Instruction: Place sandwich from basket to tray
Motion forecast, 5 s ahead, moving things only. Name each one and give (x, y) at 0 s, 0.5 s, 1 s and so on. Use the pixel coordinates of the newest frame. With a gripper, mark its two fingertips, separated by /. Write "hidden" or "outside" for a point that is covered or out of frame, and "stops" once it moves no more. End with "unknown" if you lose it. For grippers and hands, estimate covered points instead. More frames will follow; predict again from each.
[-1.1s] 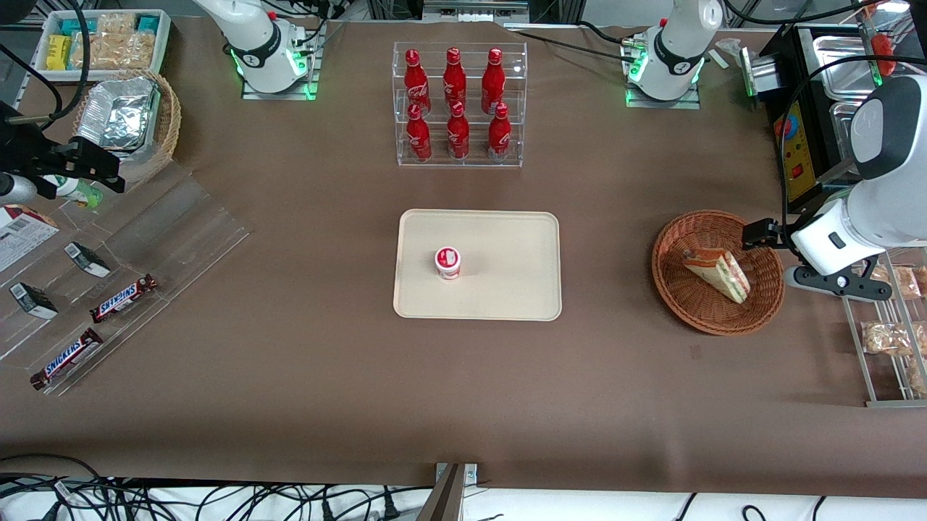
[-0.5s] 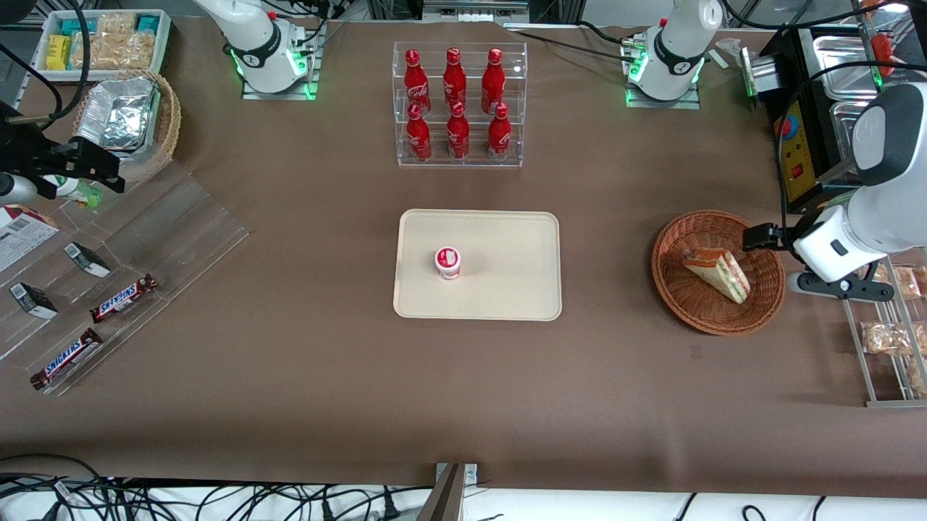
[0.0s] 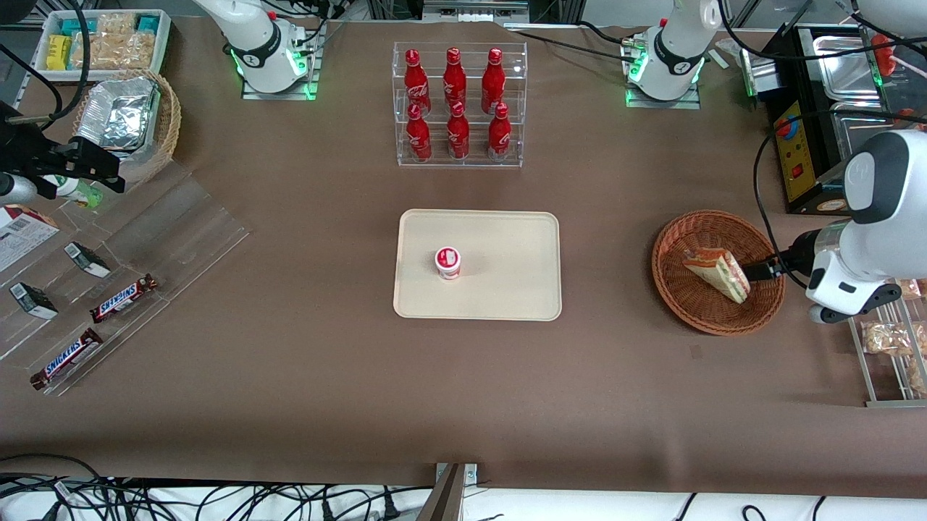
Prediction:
wrapped triangular sandwich: (718, 272) (718, 272) (718, 272) (718, 272) (718, 270) (716, 264) (670, 264) (619, 265) (570, 268) (549, 261) (541, 253)
gripper: (746, 269)/(790, 252) (724, 288)/(757, 263) (710, 284)/(737, 256) (713, 283)/(736, 253) (717, 274)/(724, 264) (718, 265)/(726, 257) (698, 249)/(709, 243) (627, 243)/(639, 239) (559, 253)/(571, 250) (529, 243)/(541, 240) (531, 236)/(542, 233)

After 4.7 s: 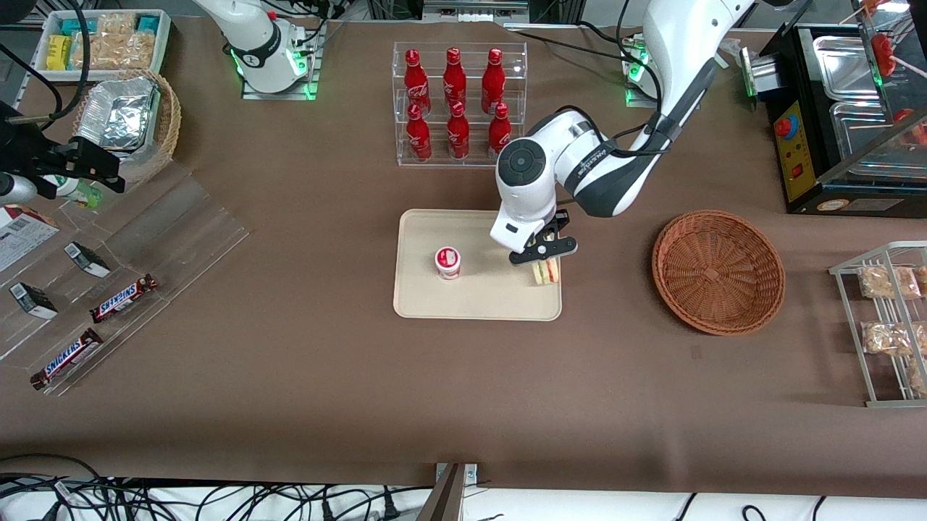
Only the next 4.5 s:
wrapped triangular sandwich: (545, 256) (539, 251) (534, 248) (521, 246) (514, 247) (512, 248) (511, 250) (510, 250) hidden (510, 250)
gripper: (532, 240)/(544, 237) (528, 235)/(539, 232) (524, 234)/(534, 231) (510, 230)/(521, 228) (506, 233)/(516, 231) (502, 239)/(513, 237) (502, 240)/(513, 238) (499, 242)/(518, 239) (497, 250)/(535, 243) (557, 256)/(601, 248)

